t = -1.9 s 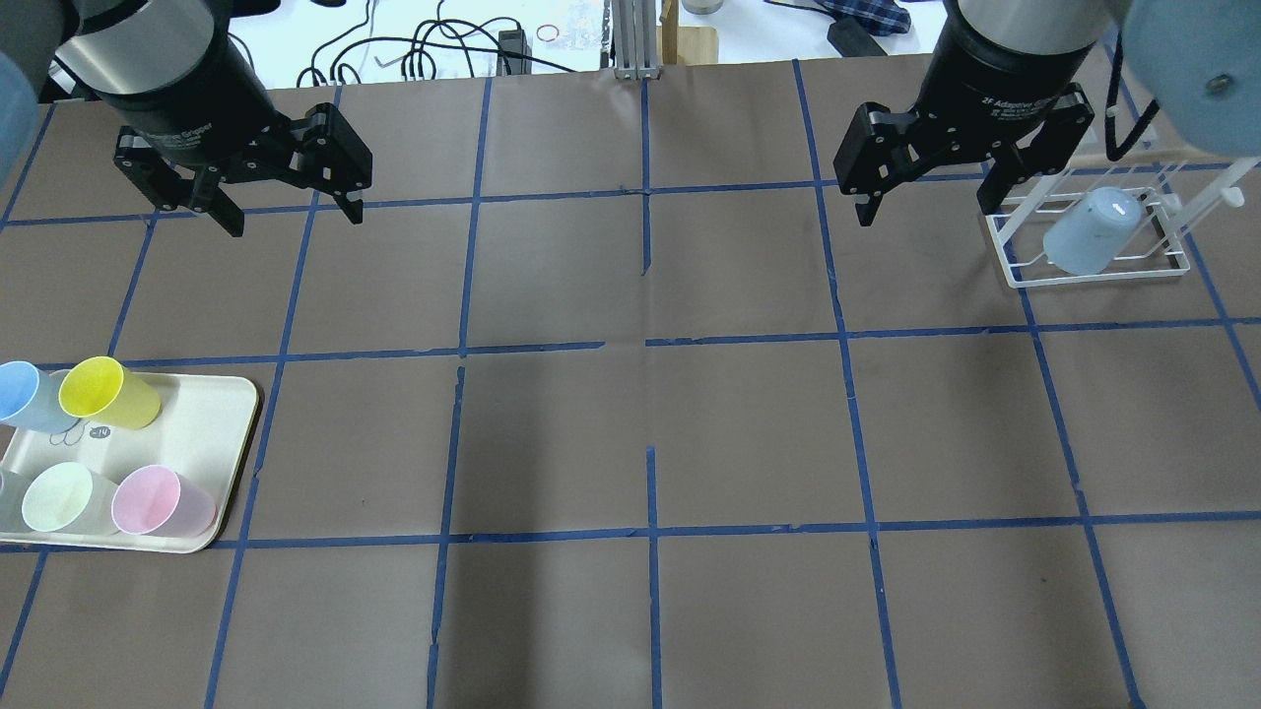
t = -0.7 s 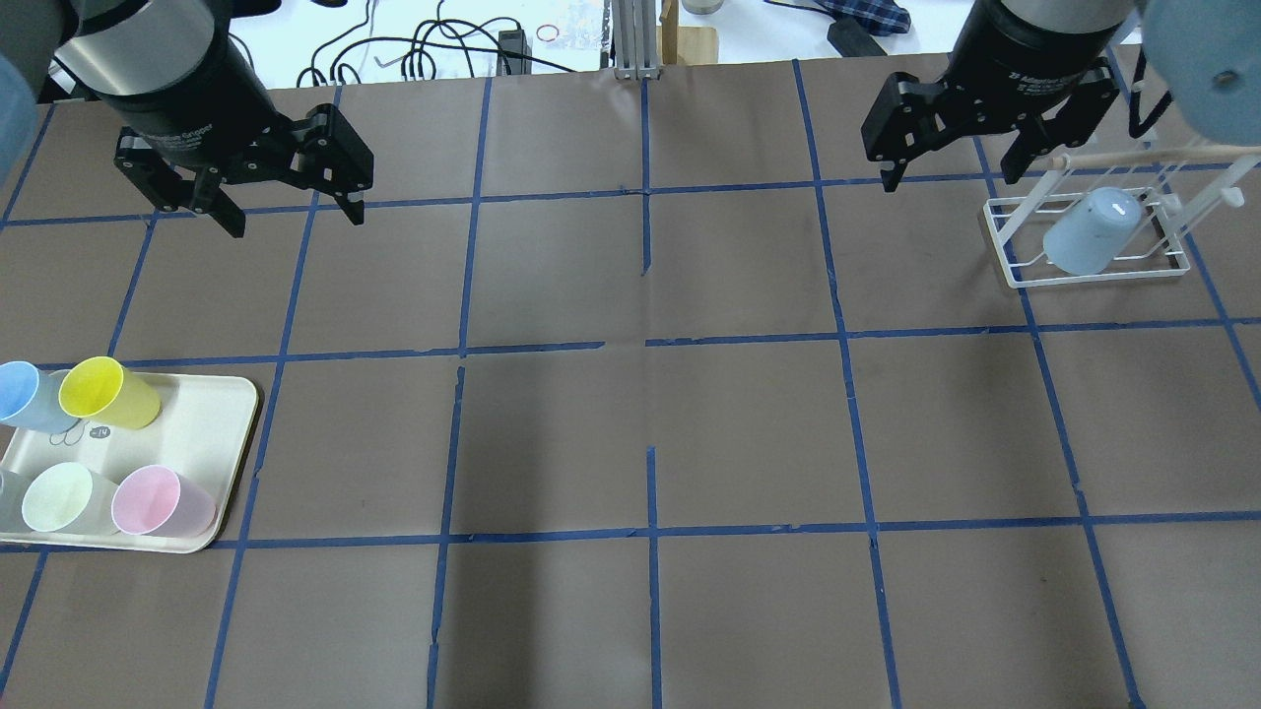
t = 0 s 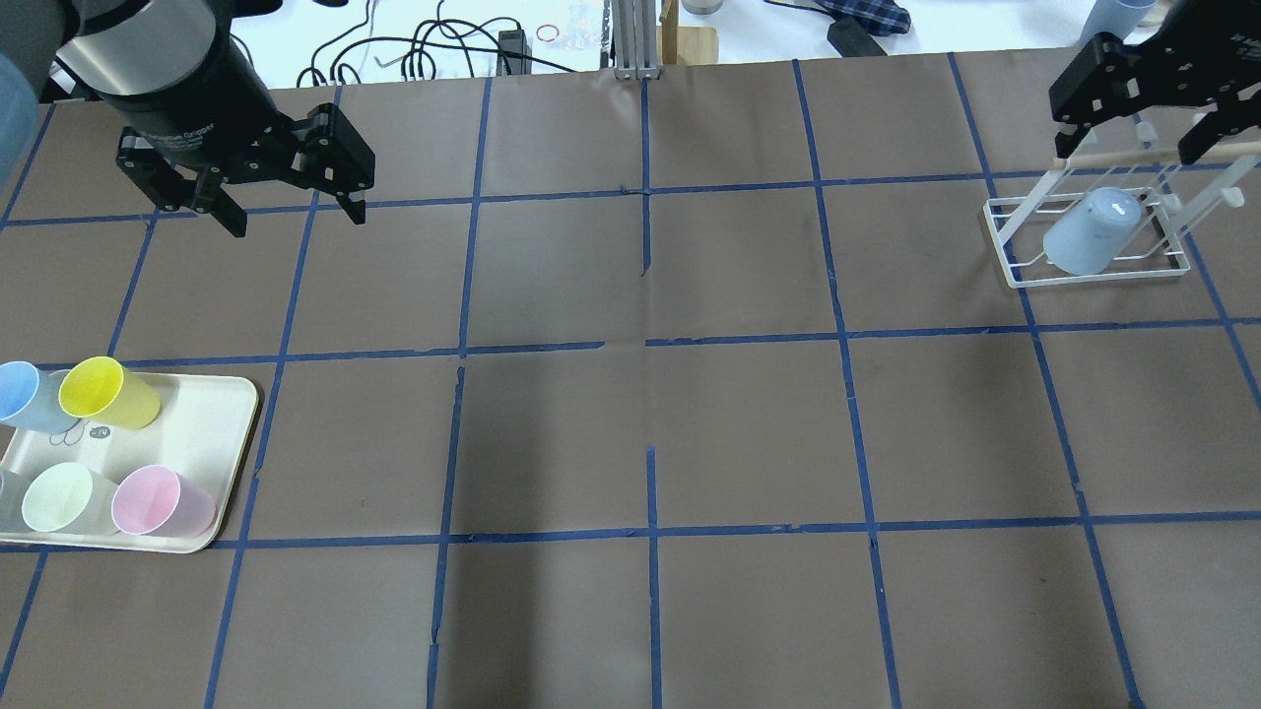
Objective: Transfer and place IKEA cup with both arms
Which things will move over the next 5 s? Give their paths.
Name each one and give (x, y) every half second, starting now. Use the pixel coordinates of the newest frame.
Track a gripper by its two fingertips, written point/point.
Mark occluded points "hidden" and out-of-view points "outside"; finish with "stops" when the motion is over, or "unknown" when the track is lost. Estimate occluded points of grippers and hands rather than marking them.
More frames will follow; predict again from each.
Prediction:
light blue cup: (1092, 230) (1092, 230) (1092, 230) (1092, 230) (1092, 230) (1092, 230) (1090, 231) (1093, 227) (1107, 212) (1150, 196) (1075, 223)
robot's left gripper: (249, 227)/(357, 215) (248, 226)/(357, 215) (249, 226)/(358, 214) (250, 227)/(358, 215) (249, 226)/(358, 215) (250, 226)/(358, 214) (256, 229)/(364, 217) (266, 228)/(372, 213) (268, 227)/(374, 212) (278, 237)/(382, 220) (302, 244)/(397, 222)
robot's right gripper: (1062, 149)/(1175, 155) (1085, 159)/(1186, 159) (1055, 180)/(1138, 170) (1067, 197)/(1144, 190) (1065, 208)/(1141, 202) (1057, 218)/(1131, 212) (1056, 219)/(1130, 214) (1063, 223)/(1116, 219) (1077, 206)/(1131, 202) (1124, 182)/(1187, 176) (1071, 200)/(1128, 207)

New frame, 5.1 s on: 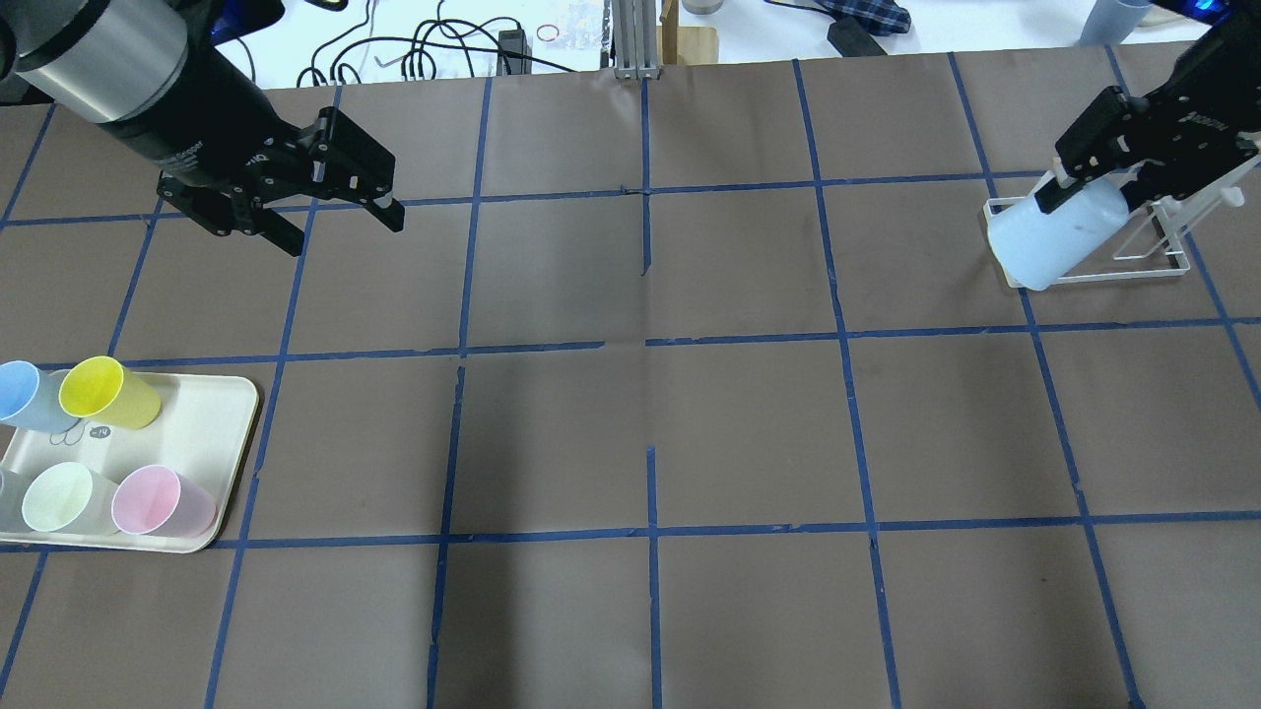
light blue cup: (1058, 228) (958, 207) (861, 185) (805, 160) (789, 168) (773, 177) (744, 181) (727, 179) stops
robot's left gripper: (306, 246)/(397, 223) (362, 272)/(412, 226) (496, 278)/(514, 216) (610, 284)/(608, 216) (656, 278)/(638, 211) (695, 269)/(673, 203) (714, 269)/(693, 205) (730, 263)/(707, 197) (740, 236)/(731, 206) (735, 219)/(733, 212) (735, 218)/(734, 213)
robot's right gripper: (1046, 205)/(1099, 218) (937, 174)/(971, 221) (862, 134)/(882, 194) (816, 111)/(831, 172) (805, 122)/(816, 183) (788, 128)/(800, 188) (752, 130)/(767, 190) (740, 128)/(755, 189) (740, 130)/(754, 191) (740, 130)/(756, 193) (750, 112)/(770, 201)

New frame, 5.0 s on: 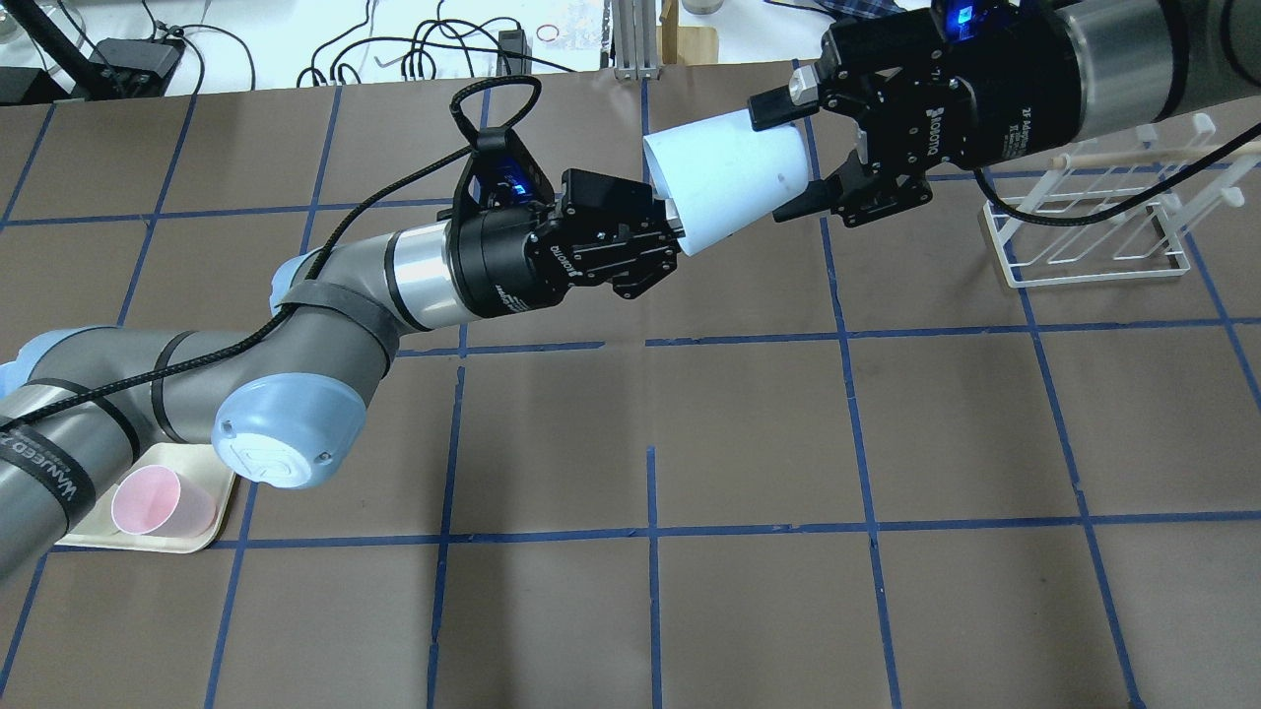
light blue cup: (727, 177) (727, 181) (665, 212) (596, 246) (431, 311) (238, 368) (177, 384) (182, 391) (188, 392) (195, 394) (203, 399)
robot's left gripper: (735, 218)/(734, 213) (736, 225)/(735, 221) (684, 239)/(684, 236) (562, 282)/(564, 280) (381, 346)/(384, 345) (193, 374)/(196, 374) (151, 379)/(153, 380) (161, 387)/(163, 388) (169, 388)/(171, 389) (176, 388)/(178, 389) (176, 389)/(184, 393)
robot's right gripper: (750, 114)/(770, 202) (762, 76)/(783, 178) (835, 48)/(854, 149) (872, 138)/(924, 208) (909, 226)/(992, 262) (991, 274)/(1099, 284) (942, 240)/(1057, 248) (880, 196)/(993, 199) (883, 183)/(994, 179) (893, 183)/(1004, 181) (905, 173)/(1016, 173)

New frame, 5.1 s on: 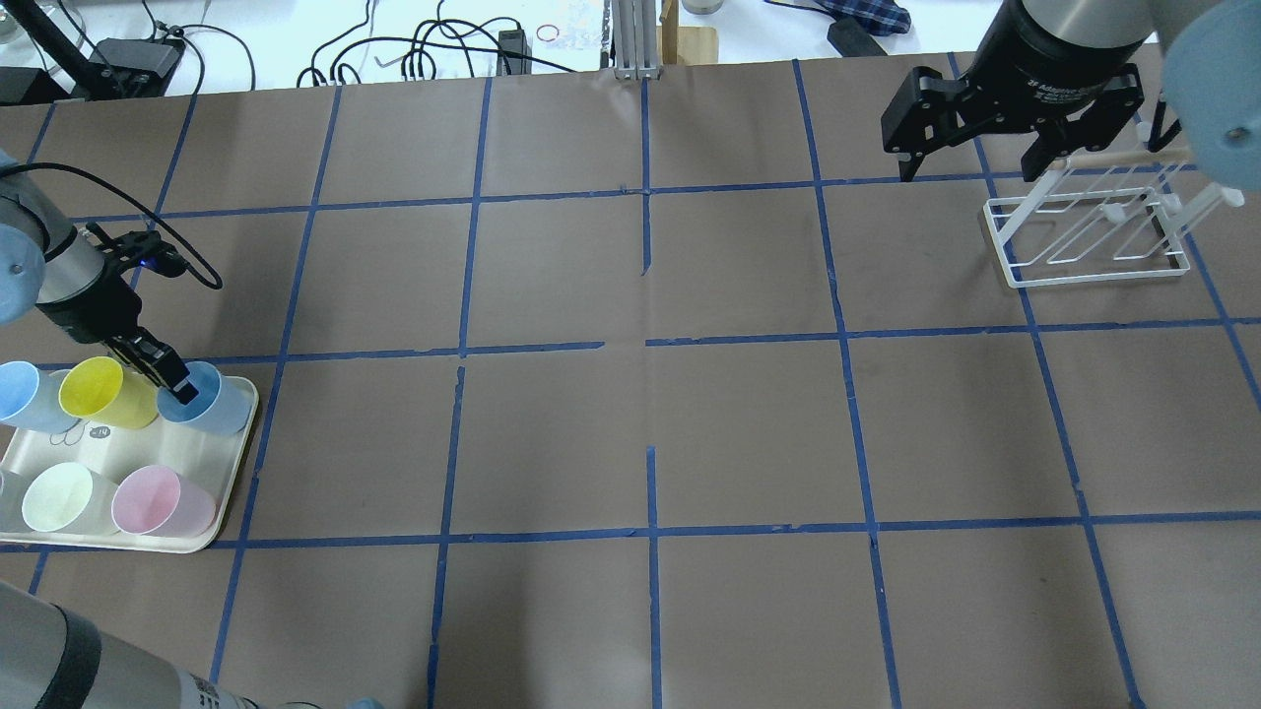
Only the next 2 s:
robot's left gripper: (172, 387)/(187, 395) (157, 362)/(196, 381) (203, 275)/(269, 285) (291, 226)/(383, 225) (250, 238)/(357, 225)

